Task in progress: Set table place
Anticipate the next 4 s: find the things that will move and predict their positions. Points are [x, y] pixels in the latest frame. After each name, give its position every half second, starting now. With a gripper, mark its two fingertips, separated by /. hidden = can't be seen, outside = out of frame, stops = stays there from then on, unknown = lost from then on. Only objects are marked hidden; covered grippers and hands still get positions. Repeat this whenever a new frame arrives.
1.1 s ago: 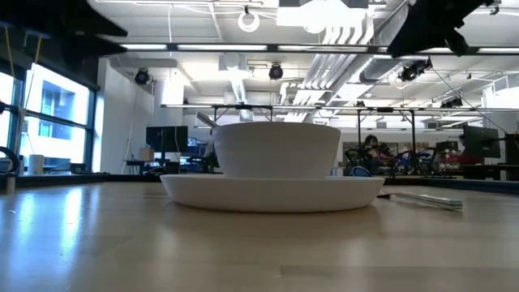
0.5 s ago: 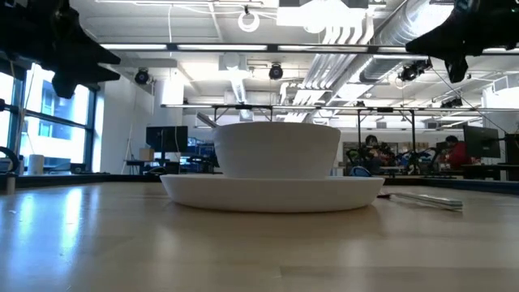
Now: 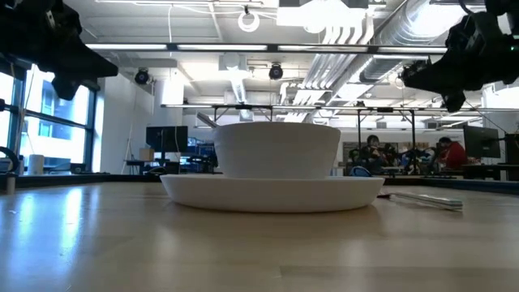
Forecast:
robot's left gripper: [118, 73]/[118, 72] [128, 81]/[128, 80] stops

